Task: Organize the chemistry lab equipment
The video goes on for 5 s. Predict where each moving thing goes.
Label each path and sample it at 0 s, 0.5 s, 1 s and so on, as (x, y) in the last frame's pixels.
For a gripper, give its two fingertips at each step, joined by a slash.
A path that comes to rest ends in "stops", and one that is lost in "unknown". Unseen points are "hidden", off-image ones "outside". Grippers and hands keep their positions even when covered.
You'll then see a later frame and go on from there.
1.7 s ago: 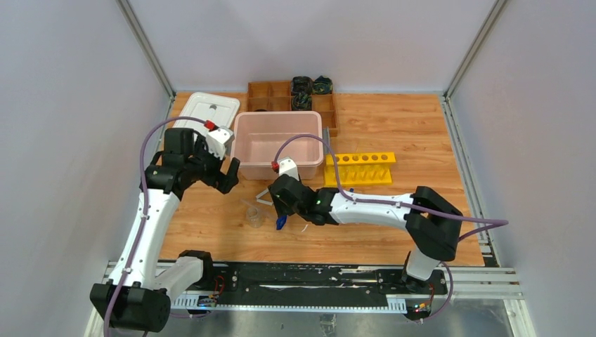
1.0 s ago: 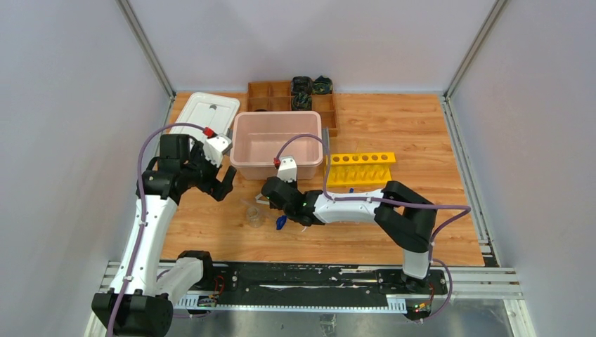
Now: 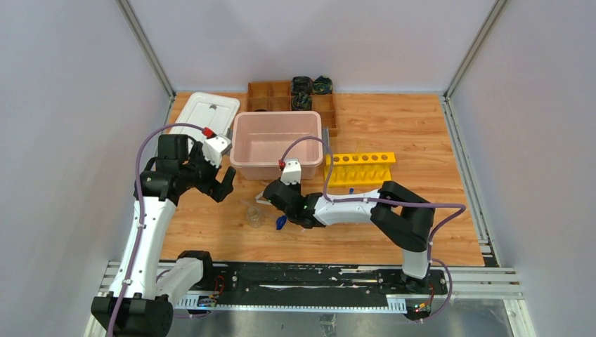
clear plastic funnel: hidden hidden (280, 164) (285, 142) (286, 146) hidden (286, 146) (286, 146) (286, 146) hidden hidden
robot's left gripper: (211, 171)/(233, 188) (213, 170)/(234, 187) (218, 170)/(238, 189) (226, 181)/(241, 201) (236, 192)/(245, 214) (226, 184)/(241, 204) (207, 176)/(228, 187) (206, 177)/(227, 187) (205, 177)/(226, 188) (206, 178)/(226, 189) (213, 178)/(228, 192)
robot's right gripper: (283, 193)/(283, 193) (286, 189)/(286, 189) (295, 161)/(295, 161) (294, 145)/(294, 145) (293, 136)/(304, 133) (270, 183)/(285, 173) (246, 222)/(260, 207) (248, 217)/(254, 210) (248, 206)/(254, 198) (264, 133)/(273, 129) (255, 140)/(262, 135)

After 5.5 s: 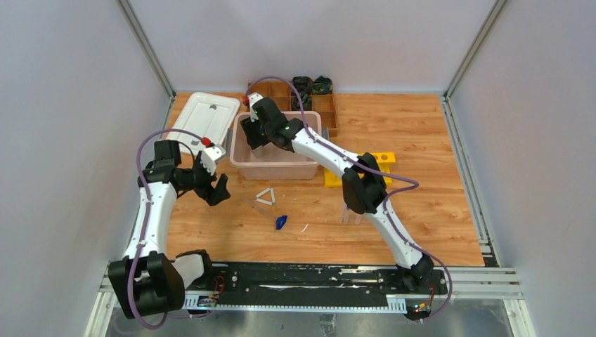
graduated cylinder with blue base: (266, 213) (266, 213) (266, 213) (262, 216) (259, 218) (259, 218) (253, 205) (249, 187) (268, 160) (275, 158) (277, 158)
robot's left gripper: (216, 179)/(230, 195) (214, 178)/(229, 194) (208, 176)/(226, 192) (208, 178)/(225, 194) (208, 178)/(225, 194) (207, 175)/(225, 192) (207, 175)/(225, 191) (202, 166)/(222, 182) (201, 169)/(220, 185) stops
robot's right gripper: (249, 142)/(261, 135) (251, 145)/(269, 132) (271, 220)/(286, 206) (274, 225)/(285, 216) (275, 222)/(283, 216) (284, 223)/(292, 217) (288, 217)/(288, 217) (281, 172)/(281, 172) (301, 155)/(301, 155) (292, 154)/(305, 150) (265, 204)/(271, 196)

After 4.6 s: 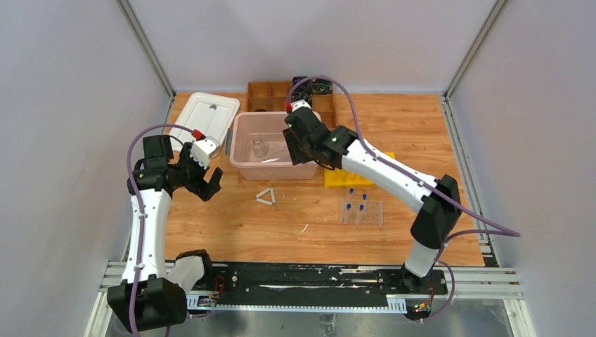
white clay triangle: (266, 197) hidden hidden hidden hidden hidden hidden hidden hidden (270, 136) (280, 156)
robot's left gripper: (201, 170)/(220, 187) (201, 172)/(221, 188) (194, 175)/(215, 189) (193, 175)/(214, 189) (193, 175)/(214, 188) (192, 175)/(214, 190) (192, 176)/(213, 190) (192, 177)/(214, 191) (191, 179)/(213, 192) (186, 173)/(210, 184) (191, 163)/(211, 169)
robot's right gripper: (293, 157)/(304, 153) (261, 215)/(266, 206) (258, 207)/(262, 199) (259, 210)/(263, 204) (264, 211)/(270, 201) (262, 208)/(269, 197) (263, 208)/(265, 205) (267, 221)/(267, 220) (262, 166)/(262, 165) (272, 143)/(273, 143) (274, 159)/(279, 157)

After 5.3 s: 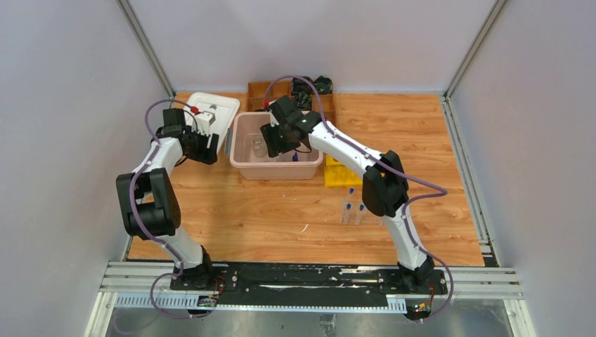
white plastic lid: (202, 124) (202, 124) (202, 124) (208, 122) (203, 120) (192, 122) (188, 127) (193, 161) stops
robot's left gripper: (201, 154)/(216, 159) (214, 148)/(223, 150) (218, 148)/(223, 149) (219, 149)/(219, 149) (208, 143)/(209, 143) (206, 133)/(206, 133) (194, 129)/(194, 129) (191, 124)/(191, 124) (193, 151)/(201, 157) (210, 162)/(213, 163) (209, 159)/(215, 162)
robot's right gripper: (270, 156)/(283, 150) (280, 144)/(290, 140) (287, 162)/(294, 159) (292, 161)/(299, 158) (299, 157)/(307, 153) (300, 157)/(306, 152) (300, 157)/(305, 153) (293, 163)/(301, 155) (295, 166)/(304, 157) (292, 169)/(301, 161) (291, 172)/(300, 163)

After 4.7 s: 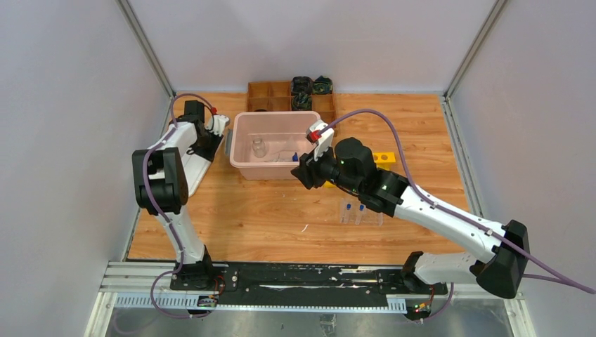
white plastic lid: (193, 161) (192, 159) (192, 159) (189, 143) (199, 129) (244, 125) (256, 143) (260, 144) (264, 144) (280, 90) (287, 86)
robot's left gripper: (209, 158)/(213, 160) (207, 161)/(212, 163) (207, 166)/(208, 166) (200, 145)/(201, 145) (210, 129)/(211, 130) (250, 140)/(250, 141) (258, 164)/(258, 165) (253, 173)/(253, 175) (251, 160)/(252, 178) (212, 89)/(240, 120) (199, 85)/(230, 105)
robot's right gripper: (291, 171)/(300, 162) (292, 171)/(301, 163) (293, 170)/(300, 164) (295, 169)/(302, 163) (300, 166)/(307, 160) (301, 180)/(312, 153) (296, 180)/(294, 154) (287, 173)/(285, 155) (284, 162)/(284, 157) (293, 133)/(295, 128) (305, 108)/(309, 106)

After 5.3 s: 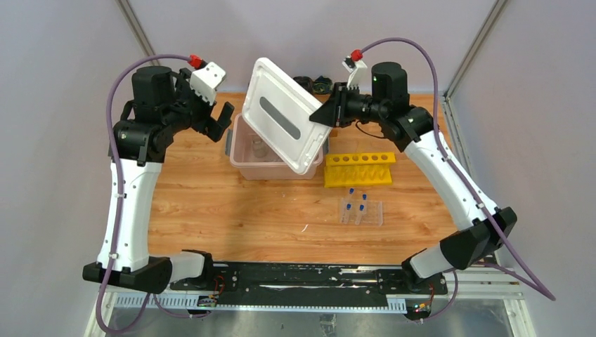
white plastic lid: (286, 115) (280, 132) (278, 133) (278, 119) (267, 126) (268, 129) (271, 132) (271, 134) (270, 133) stops
robot's left gripper: (204, 98)/(231, 120) (216, 113)/(238, 135) (222, 122)/(241, 141) (216, 111)/(238, 129) (208, 111)/(232, 130) (213, 129)/(232, 144) (218, 138)/(233, 150) (217, 125)/(234, 139) (219, 107)/(235, 116) (217, 112)/(233, 121) (213, 123)/(229, 134)
robot's right gripper: (310, 118)/(313, 118) (307, 125)/(309, 127) (308, 123)/(309, 125) (310, 112)/(310, 115) (297, 116)/(297, 118) (295, 110)/(301, 119) (300, 118)/(315, 127) (311, 122)/(332, 128) (315, 125)/(332, 128) (305, 147)/(320, 149) (306, 140)/(317, 141)

